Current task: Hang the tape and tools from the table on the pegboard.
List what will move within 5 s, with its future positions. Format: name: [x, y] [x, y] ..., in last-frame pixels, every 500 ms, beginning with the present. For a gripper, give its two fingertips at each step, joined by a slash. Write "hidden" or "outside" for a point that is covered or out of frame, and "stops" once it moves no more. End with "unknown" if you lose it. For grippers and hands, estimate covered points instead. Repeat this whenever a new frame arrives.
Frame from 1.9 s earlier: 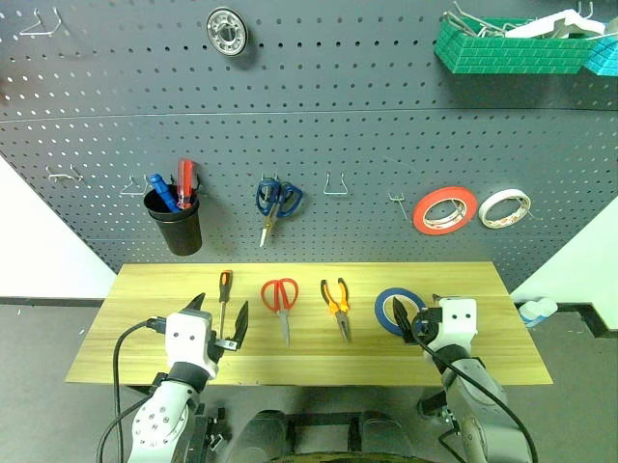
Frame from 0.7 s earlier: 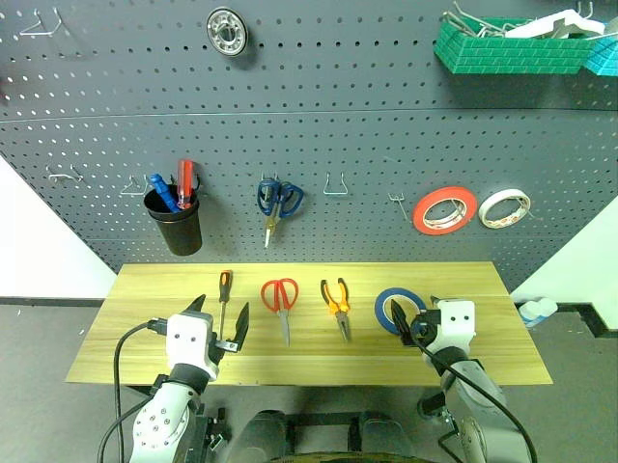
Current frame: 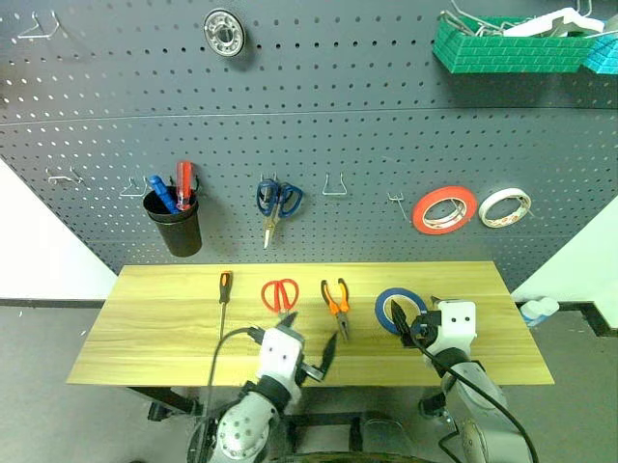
left gripper: [297, 312]/[337, 331] [292, 317]/[331, 336] [241, 298]/[283, 310] [267, 304]/[308, 319] [250, 299]/[291, 315] [261, 313]/[302, 328] [264, 323]/[305, 338] [263, 328]/[305, 344] [288, 344]/[328, 365] [148, 267]/[194, 280] [211, 304]/[240, 323]
right gripper: [391, 299]/[431, 296] [391, 300]/[431, 297] [390, 300]/[429, 297] [389, 301]/[429, 298] [391, 302]/[431, 299] [397, 312]/[438, 308] [401, 327]/[444, 323] [401, 337]/[445, 331] [392, 328]/[435, 321] [393, 327]/[437, 319] [388, 326]/[432, 317]

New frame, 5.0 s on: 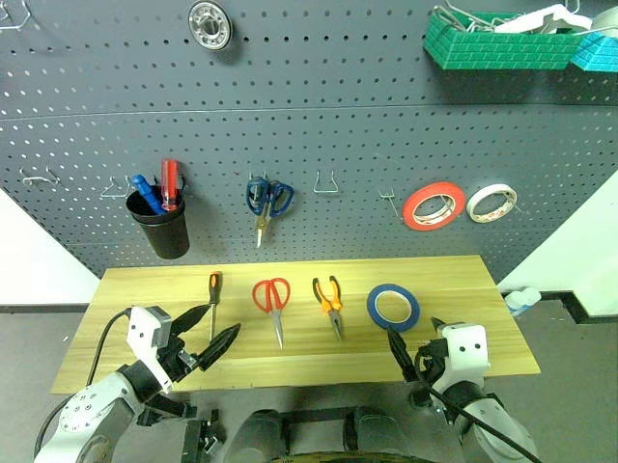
blue tape roll: [393, 308] [392, 296] [392, 291] [392, 290] [393, 290] [394, 289] [394, 288] [396, 294] [398, 301] [401, 308] [411, 281]
orange and black pliers: [330, 302] [328, 290] [328, 287] [327, 287] [328, 285] [328, 285] [328, 285] [328, 285] [328, 286] [327, 286] [325, 292]
red-handled scissors: [272, 303] [269, 293] [268, 289] [267, 288] [267, 288] [267, 287] [267, 287] [267, 287] [267, 288] [267, 288] [266, 296]
left gripper: [211, 304]/[240, 323] [203, 301]/[235, 321] [208, 302]/[240, 323] [211, 300]/[243, 322] [211, 301]/[243, 323] [215, 302]/[247, 326] [222, 318]/[249, 355] [223, 318]/[248, 359] [222, 310]/[247, 349] [221, 302]/[246, 340] [222, 293]/[246, 328]
right gripper: [388, 326]/[432, 317] [383, 292]/[424, 283] [370, 303]/[405, 286] [368, 306]/[394, 290] [368, 310]/[389, 295] [371, 317]/[389, 299] [372, 314]/[386, 298] [375, 316]/[387, 303] [380, 321]/[389, 310] [384, 326]/[392, 318] [390, 295]/[400, 289]

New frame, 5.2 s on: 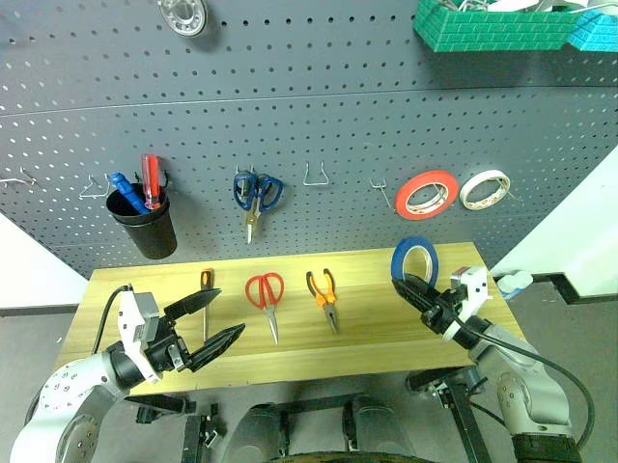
blue tape roll: [414, 265] [409, 226] [400, 218] [393, 215] [374, 211] [372, 209] [379, 207] [386, 195] [387, 189] stops
orange and black pliers: [324, 296] [323, 302] [324, 302] [325, 302] [325, 302] [323, 302] [323, 299] [324, 291] [325, 285] [327, 284] [330, 284]
red-handled scissors: [266, 299] [266, 305] [266, 305] [267, 305] [267, 305] [266, 305] [266, 302] [265, 292] [264, 287] stops
left gripper: [221, 289]/[245, 324] [224, 279]/[248, 312] [222, 284]/[246, 318] [217, 290]/[242, 324] [203, 289]/[229, 319] [193, 293]/[217, 322] [181, 307]/[207, 338] [172, 314]/[200, 347] stops
right gripper: [392, 280]/[403, 274] [384, 244]/[398, 238] [375, 236]/[388, 229] [369, 232]/[381, 225] [355, 251]/[378, 236] [336, 282]/[361, 265] [311, 292]/[332, 267] [309, 294]/[334, 282] [313, 291]/[335, 284] [321, 291]/[335, 286] [325, 290]/[338, 283]

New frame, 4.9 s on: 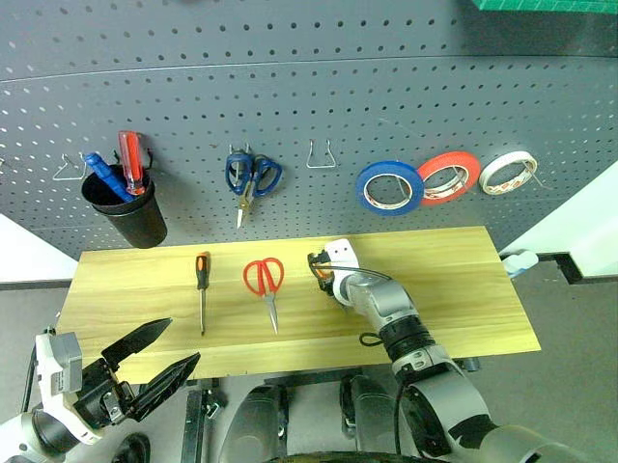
blue tape roll: [389, 188] [391, 187] [389, 194] [382, 201] [380, 205] [380, 204] [380, 200] [383, 197] [385, 189] [387, 184] [388, 183]
orange and black pliers: [328, 281] [339, 295] [334, 265] [327, 220] [313, 162] [310, 131] [320, 112] [314, 116] [319, 132] [323, 141] [323, 140]
red-handled scissors: [265, 286] [264, 286] [264, 290] [264, 296] [266, 300] [267, 299] [265, 296] [265, 294] [265, 287] stops
left gripper: [172, 318]/[200, 353] [175, 304]/[202, 335] [186, 291]/[212, 323] [188, 289]/[215, 320] [190, 289]/[216, 319] [193, 300]/[220, 332] [190, 295]/[217, 325] [193, 297]/[220, 329] [191, 303]/[219, 336] [191, 304]/[219, 339] [195, 295]/[222, 330]
right gripper: [323, 287]/[337, 283] [330, 302]/[344, 286] [324, 273]/[343, 260] [315, 232]/[337, 218] [298, 177]/[325, 164] [295, 146]/[323, 135] [302, 127]/[332, 117] [297, 129]/[327, 119] [288, 147]/[331, 133] [286, 155]/[337, 140] [290, 149]/[340, 134]

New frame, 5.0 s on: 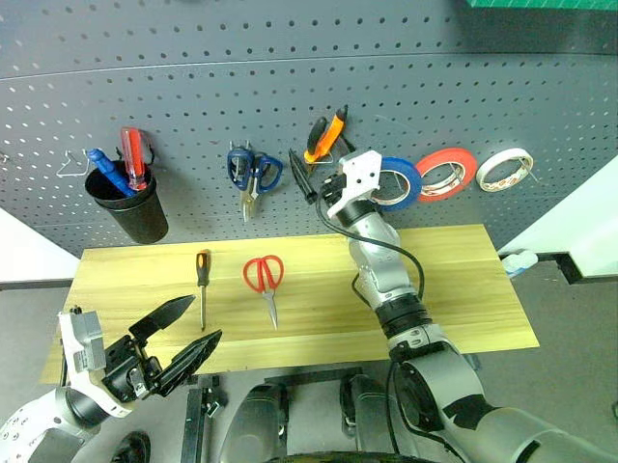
left gripper: [195, 295]/[222, 330] [198, 293]/[224, 327] [202, 291]/[227, 324] [206, 288]/[231, 319] [223, 286]/[250, 306] [240, 285]/[269, 293] [246, 287]/[276, 292] [250, 294]/[279, 299] [255, 302]/[282, 306] [259, 299]/[285, 300] [266, 296]/[271, 298]
right gripper: [290, 149]/[340, 134] [301, 175]/[345, 154] [312, 200]/[350, 174] [328, 238]/[358, 207] [353, 287]/[371, 245] [379, 335]/[384, 284] [383, 340]/[385, 289] [382, 332]/[386, 283] [380, 323]/[386, 277] [380, 317]/[386, 273] [379, 313]/[387, 270]

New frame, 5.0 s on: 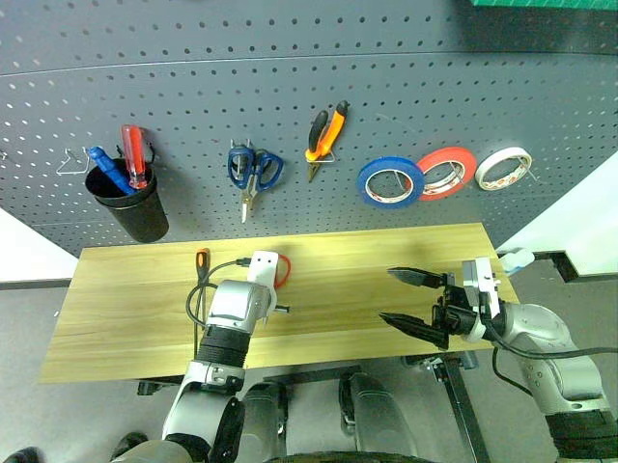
red-handled scissors: [269, 281] [263, 281] [264, 261] [262, 247] [264, 261] [265, 273] [254, 258] [255, 230] [244, 223] [239, 209] [250, 203]
left gripper: [266, 296]/[271, 298] [255, 296]/[261, 298] [255, 276]/[261, 279] [254, 263]/[260, 265] [253, 275]/[259, 277] [252, 283]/[258, 287] [239, 267]/[245, 271] [240, 237]/[246, 241] [227, 228]/[232, 233] [222, 216]/[228, 220] [235, 212]/[241, 216]
right gripper: [379, 313]/[387, 270] [379, 311]/[385, 266] [379, 308]/[385, 264] [380, 304]/[386, 260] [379, 303]/[385, 260] [383, 308]/[388, 263] [404, 309]/[404, 263] [411, 293]/[412, 251] [416, 285]/[418, 245] [416, 289]/[418, 249] [414, 294]/[416, 253]

